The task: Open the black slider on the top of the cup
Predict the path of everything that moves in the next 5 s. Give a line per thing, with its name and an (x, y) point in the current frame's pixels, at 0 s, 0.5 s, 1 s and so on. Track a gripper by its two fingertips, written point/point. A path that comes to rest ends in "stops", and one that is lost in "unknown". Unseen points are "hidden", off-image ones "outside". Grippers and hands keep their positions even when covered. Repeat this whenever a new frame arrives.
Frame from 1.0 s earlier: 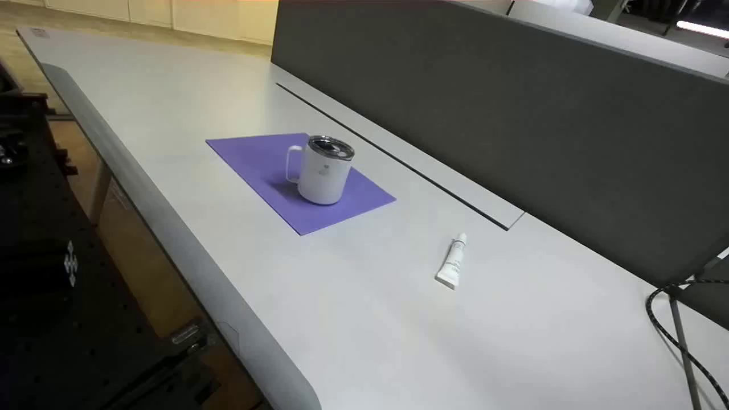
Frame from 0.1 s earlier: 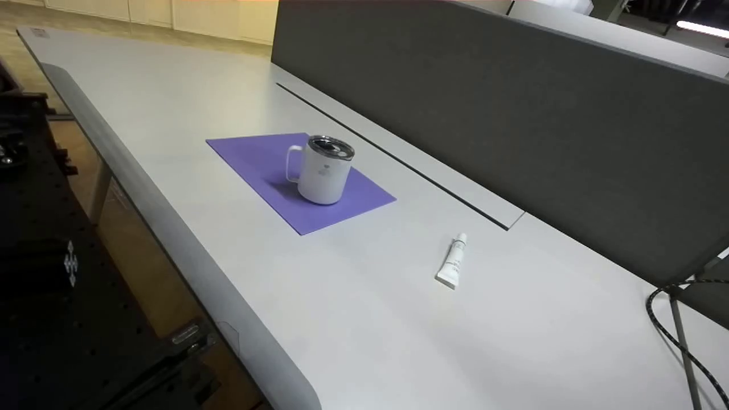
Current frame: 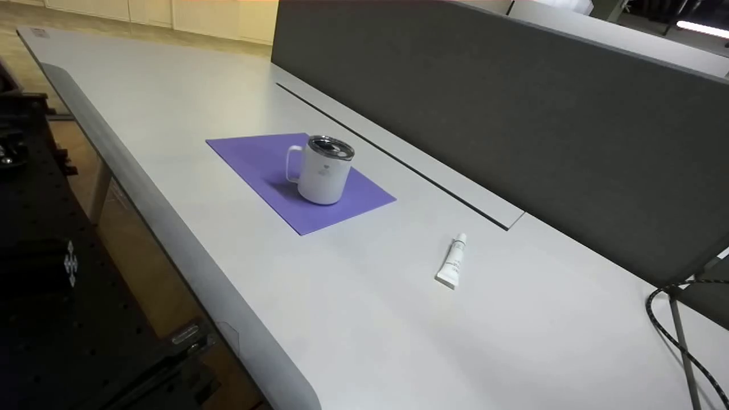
black robot gripper: outside (338, 38)/(358, 47) (338, 102)/(343, 104) (340, 106)/(345, 107) (331, 123)/(336, 124) (325, 134)/(330, 135) (320, 144)/(325, 145) (323, 145)/(327, 146) (325, 146)/(330, 147) (337, 128)/(343, 130) (355, 95)/(365, 99)

